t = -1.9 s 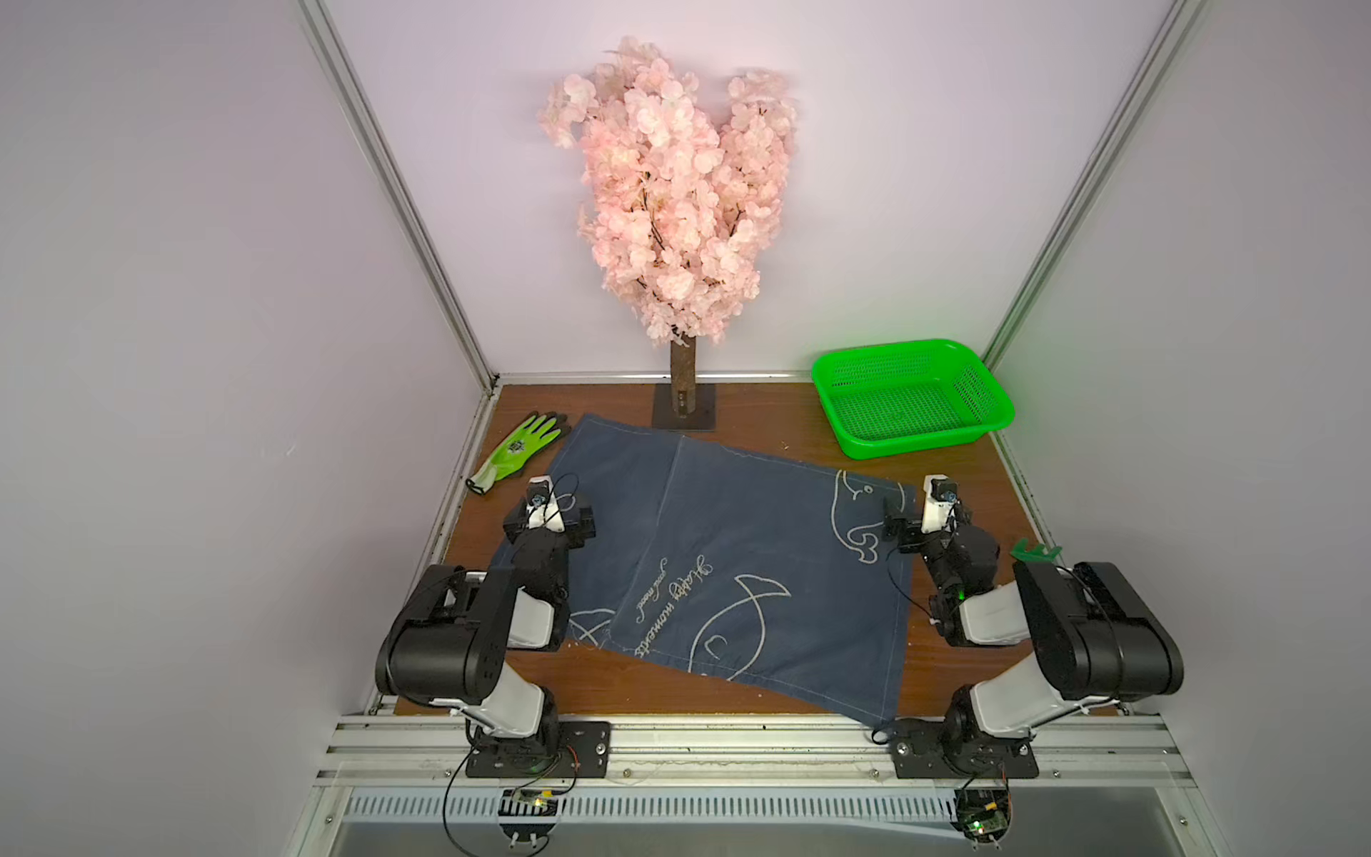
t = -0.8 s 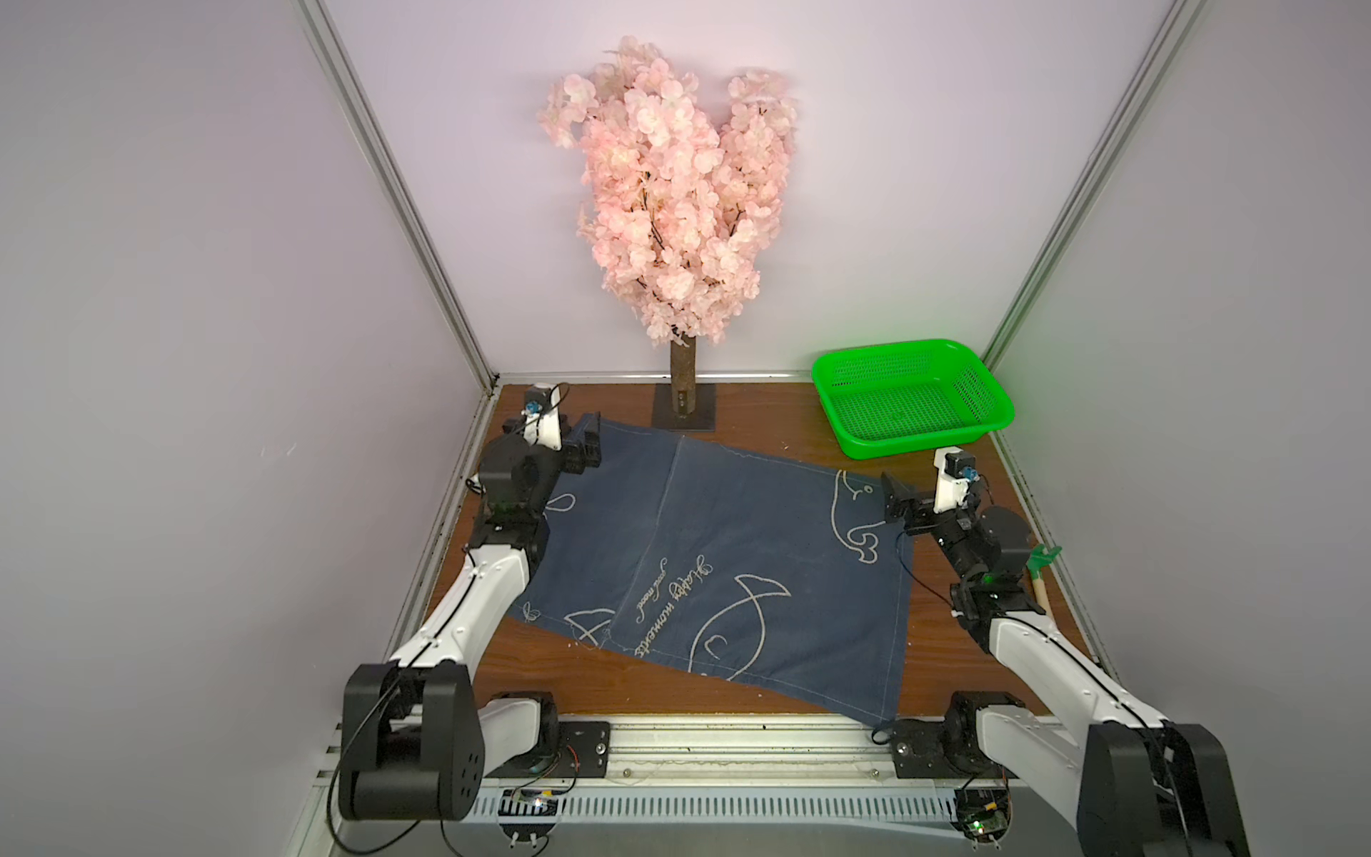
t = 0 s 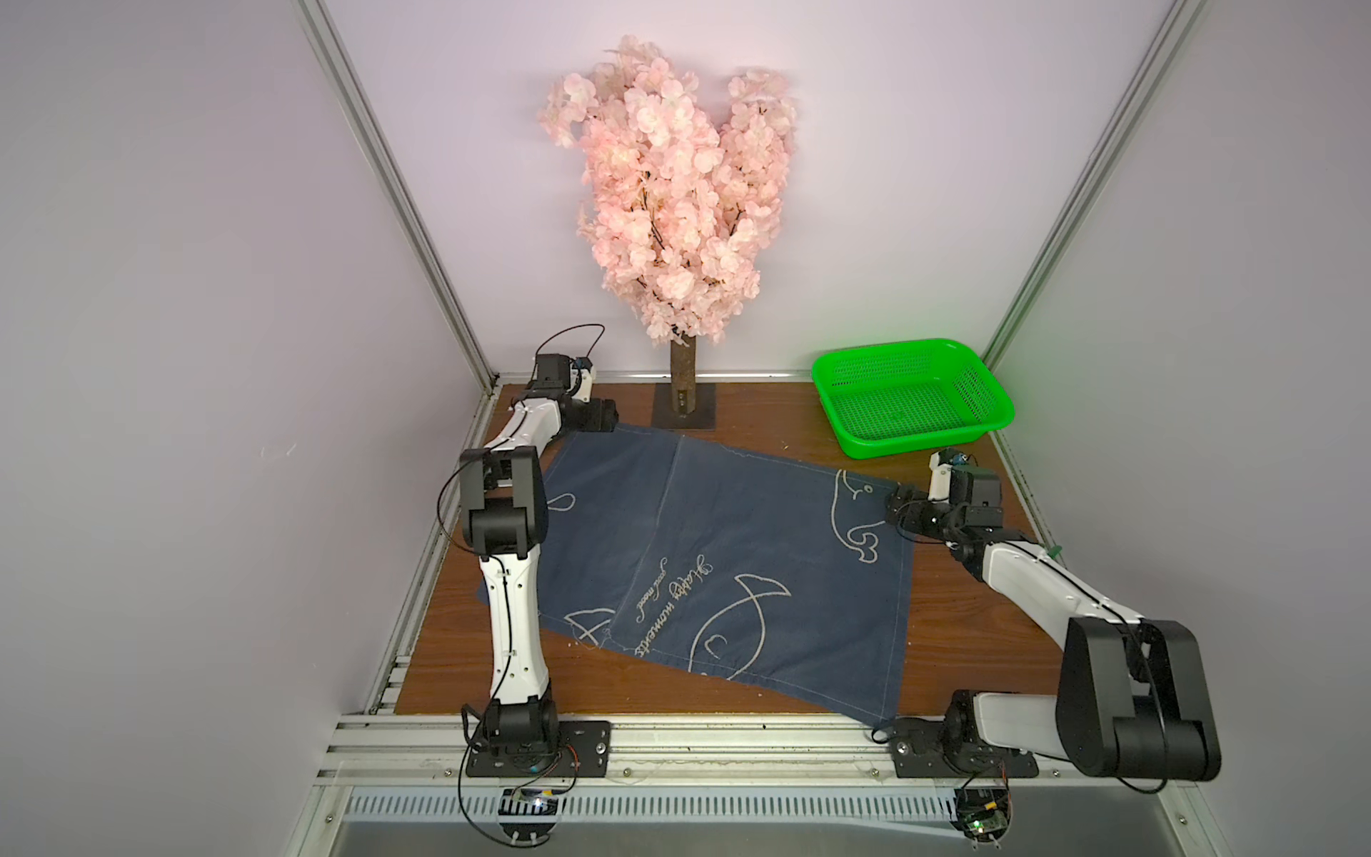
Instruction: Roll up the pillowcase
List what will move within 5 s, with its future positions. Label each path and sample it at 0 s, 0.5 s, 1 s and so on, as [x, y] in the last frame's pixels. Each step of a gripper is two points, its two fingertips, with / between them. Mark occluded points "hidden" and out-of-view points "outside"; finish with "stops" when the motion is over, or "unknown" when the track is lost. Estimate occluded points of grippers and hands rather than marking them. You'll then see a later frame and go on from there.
dark blue pillowcase: [718, 561] [718, 561] [718, 561] [718, 561] [718, 561] [721, 536] [722, 515] [722, 518] [745, 503] [735, 516] [726, 551]
robot's left gripper: [583, 417]/[617, 416] [583, 414]/[615, 411] [581, 416]/[613, 416] [585, 417]/[604, 418] [597, 419]/[597, 419] [588, 388]/[588, 388] [583, 353]/[583, 353] [576, 364]/[576, 365] [597, 346]/[597, 346] [597, 388]/[597, 388] [575, 435]/[575, 435]
robot's right gripper: [888, 498]/[930, 511] [883, 496]/[920, 509] [884, 489]/[917, 501] [888, 484]/[913, 491] [895, 486]/[895, 486] [904, 457]/[905, 457] [919, 439]/[920, 439] [922, 448]/[922, 448] [949, 427]/[949, 427] [935, 481]/[935, 481] [927, 550]/[928, 550]

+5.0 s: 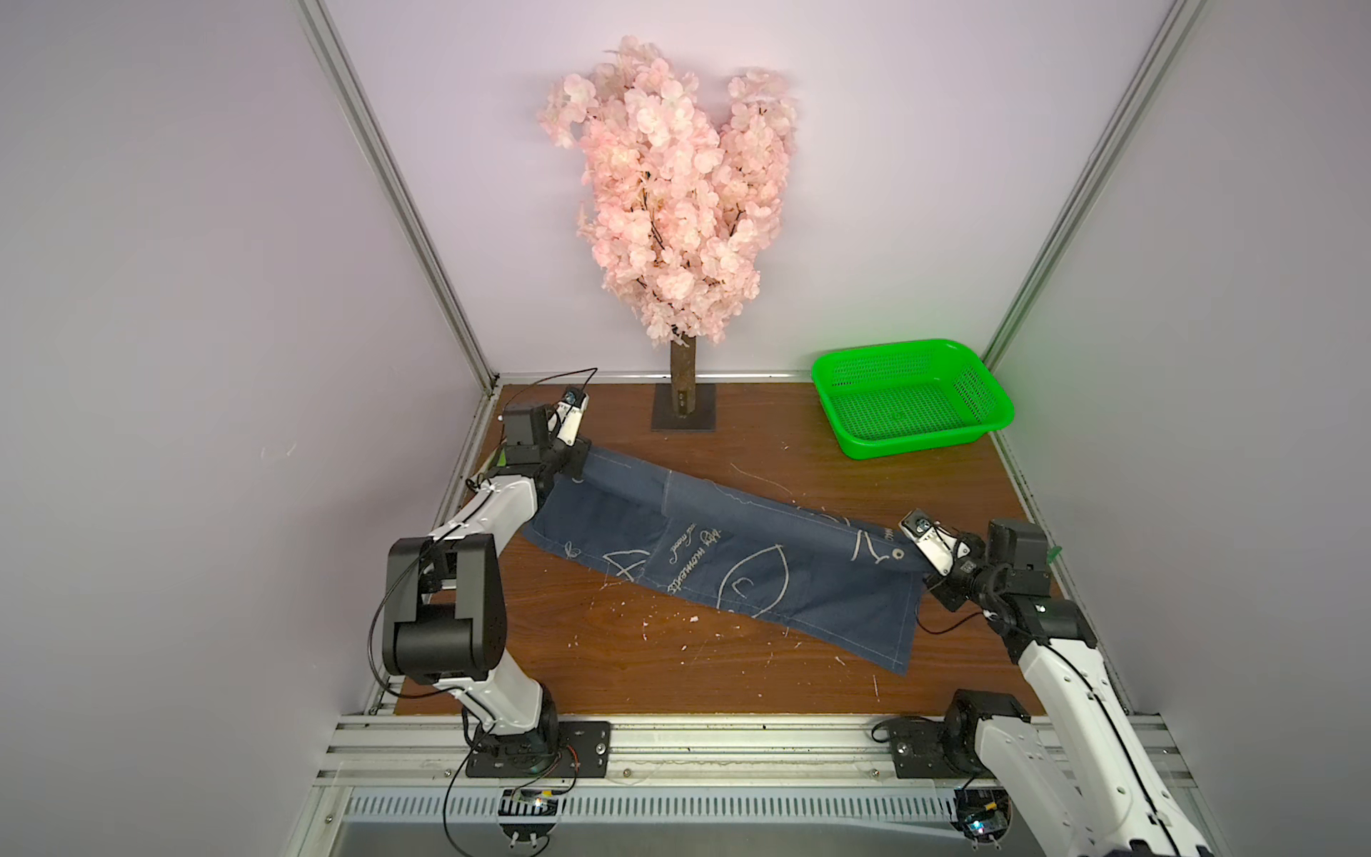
robot's left gripper: [575, 435]/[575, 435] [565, 456]/[565, 456] [563, 466]/[565, 466] [557, 490]/[561, 491] [541, 495]/[551, 498] [520, 487]/[537, 491] [527, 490]/[549, 487] [543, 523]/[560, 519] [536, 520]/[553, 517] [511, 523]/[535, 520] [536, 486]/[561, 484]
robot's right gripper: [927, 550]/[928, 550] [906, 579]/[908, 577] [898, 606]/[901, 600] [901, 614]/[904, 606] [907, 628]/[913, 612] [907, 606]/[919, 577] [855, 583]/[870, 556] [865, 615]/[874, 590] [872, 643]/[876, 615] [877, 639]/[883, 608] [842, 536]/[870, 518]

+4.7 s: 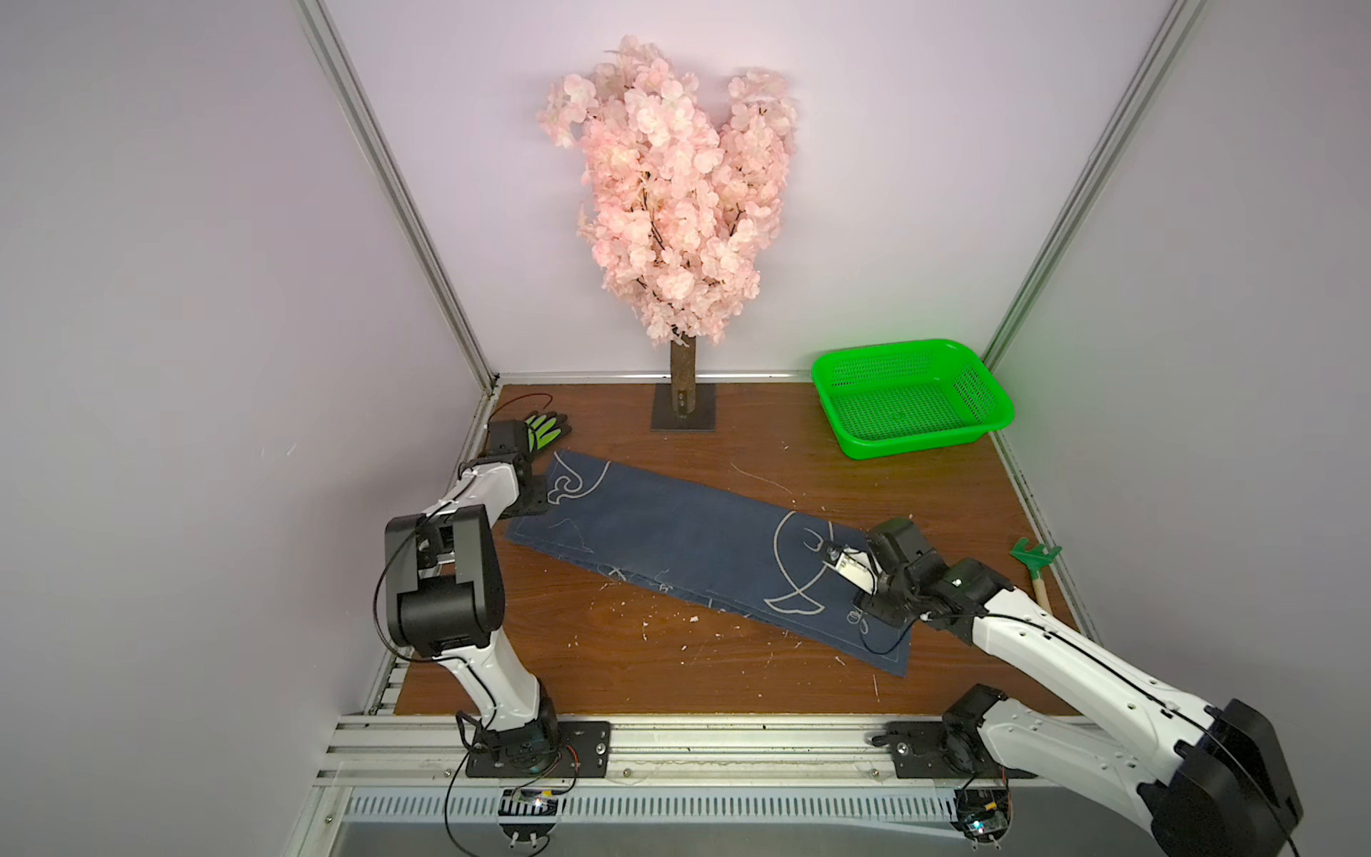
dark blue pillowcase: [720, 557] [720, 557] [720, 557] [705, 539] [685, 515] [680, 512] [683, 533] stops
robot's left gripper: [507, 507]/[532, 503] [551, 488]/[576, 487] [557, 522]/[583, 521] [551, 546]/[579, 545] [564, 526]/[591, 525] [605, 556]/[629, 557] [663, 587]/[688, 589] [704, 594]/[729, 593] [637, 551]/[661, 547] [620, 582]/[643, 579] [602, 584]/[628, 579]
robot's right gripper: [862, 594]/[876, 565] [842, 533]/[873, 532] [849, 566]/[878, 578] [821, 523]/[850, 529] [778, 468]/[805, 468] [755, 445]/[783, 441] [748, 427]/[775, 419] [754, 414]/[780, 406] [754, 422]/[782, 408] [744, 464]/[768, 449] [706, 528]/[726, 500]

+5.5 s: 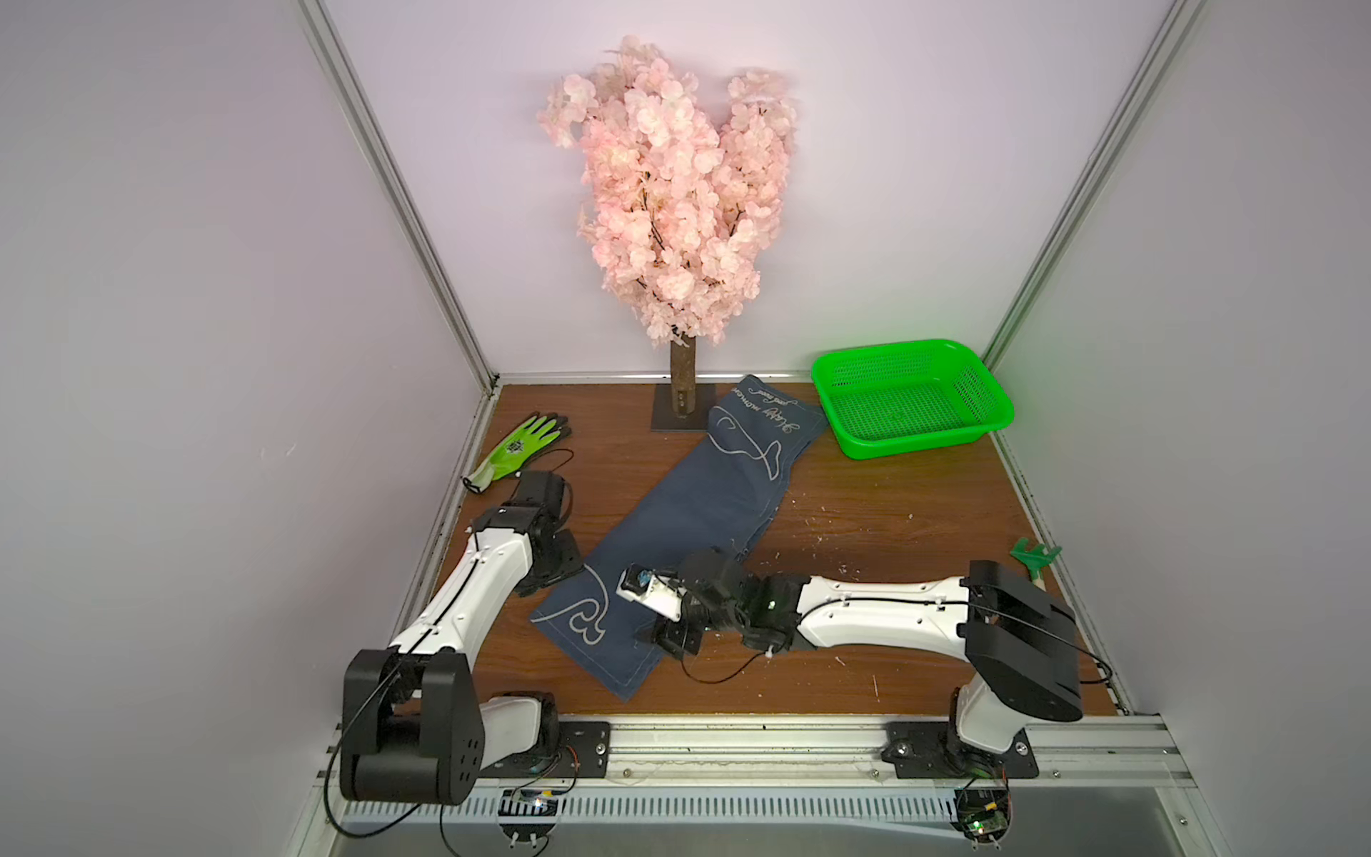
robot's left gripper: [542, 581]/[573, 565] [537, 620]/[567, 598] [538, 635]/[565, 613] [550, 628]/[566, 616] [554, 624]/[566, 615] [535, 607]/[569, 580] [545, 641]/[578, 604] [558, 633]/[570, 616] [558, 612]/[558, 612] [551, 598]/[556, 594] [562, 570]/[562, 570]
robot's right gripper: [634, 634]/[648, 592] [602, 694]/[615, 651] [602, 705]/[613, 662] [603, 683]/[610, 656] [609, 670]/[609, 669] [606, 663]/[606, 662] [601, 644]/[601, 643] [607, 652]/[607, 651] [603, 653]/[604, 652] [606, 658]/[607, 657] [626, 635]/[626, 635]

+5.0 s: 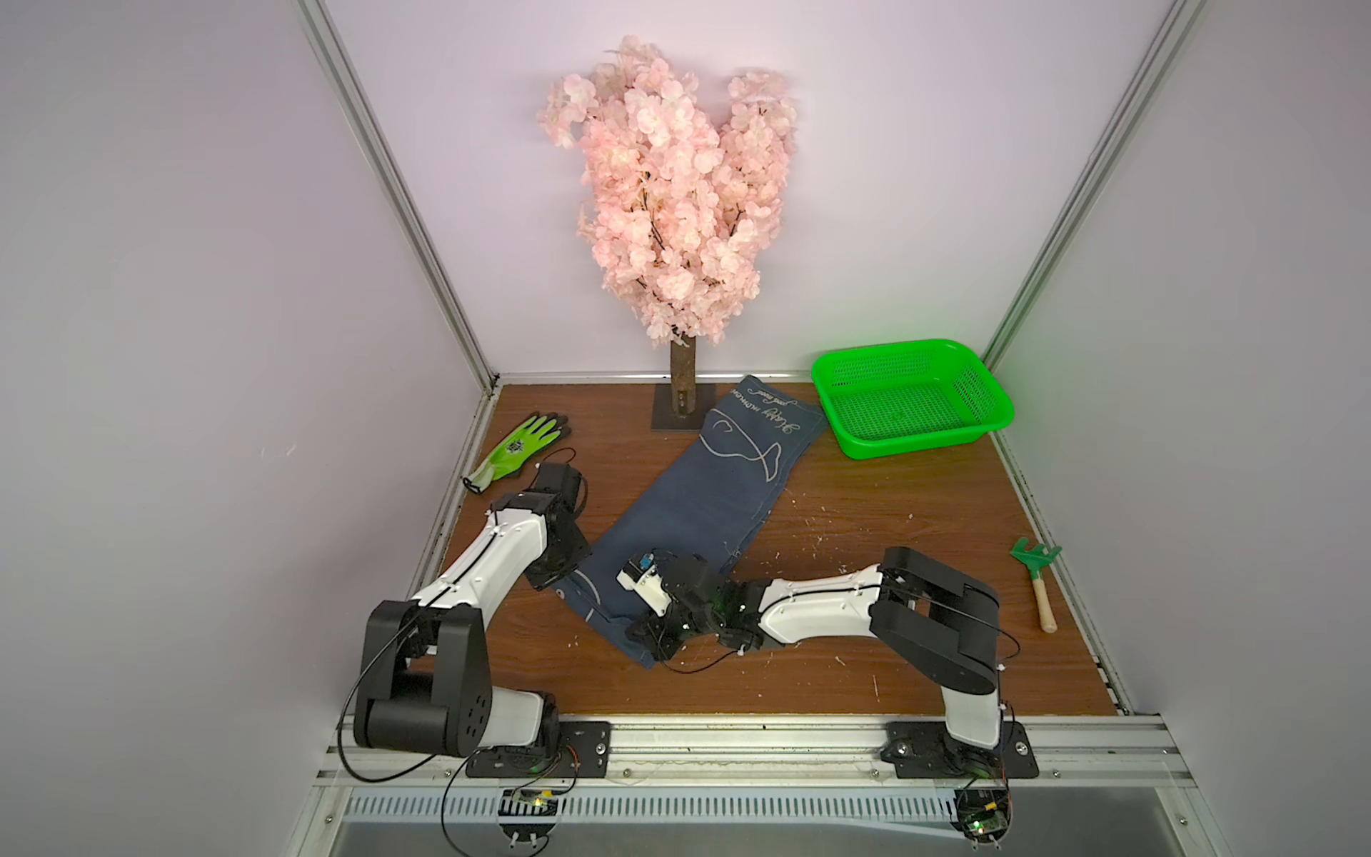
robot's left gripper: [562, 570]/[562, 570] [567, 559]/[568, 559] [572, 558]/[579, 554] [557, 541]/[583, 524] [568, 603]/[592, 584] [581, 594]/[592, 585] [589, 582]/[590, 582] [592, 580]/[592, 580] [593, 576]/[593, 576] [581, 551]/[603, 540] [577, 531]/[605, 517]
robot's right gripper: [626, 635]/[626, 635] [634, 615]/[634, 615] [644, 608]/[645, 608] [655, 615]/[656, 613] [656, 615]/[660, 611] [659, 614]/[672, 600] [627, 647]/[642, 611] [631, 645]/[642, 604] [637, 629]/[639, 617] [644, 593]/[644, 592] [670, 590]/[670, 590]

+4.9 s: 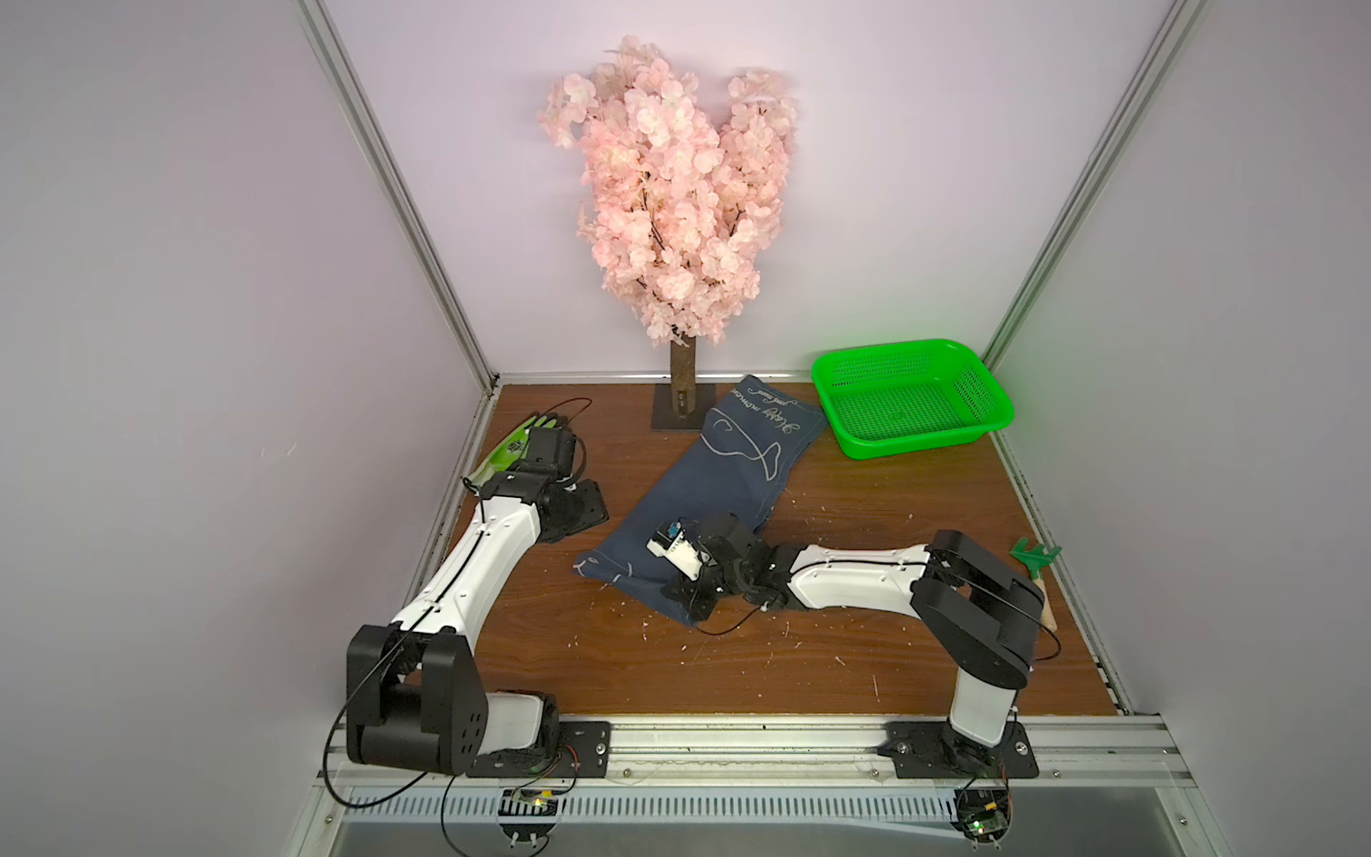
robot's left gripper: [576, 523]/[604, 509] [589, 569]/[615, 557] [598, 571]/[624, 561] [609, 550]/[633, 541] [612, 549]/[635, 542] [614, 546]/[633, 542] [614, 546]/[632, 542] [617, 541]/[635, 537] [613, 535]/[635, 531] [609, 553]/[635, 539] [613, 566]/[637, 546]
robot's right gripper: [663, 590]/[664, 590] [677, 582]/[678, 582] [686, 579]/[687, 578] [694, 572]/[695, 572] [699, 568]/[702, 566] [712, 573]/[721, 565] [677, 594]/[690, 564] [678, 610]/[685, 572] [680, 594]/[681, 581] stops

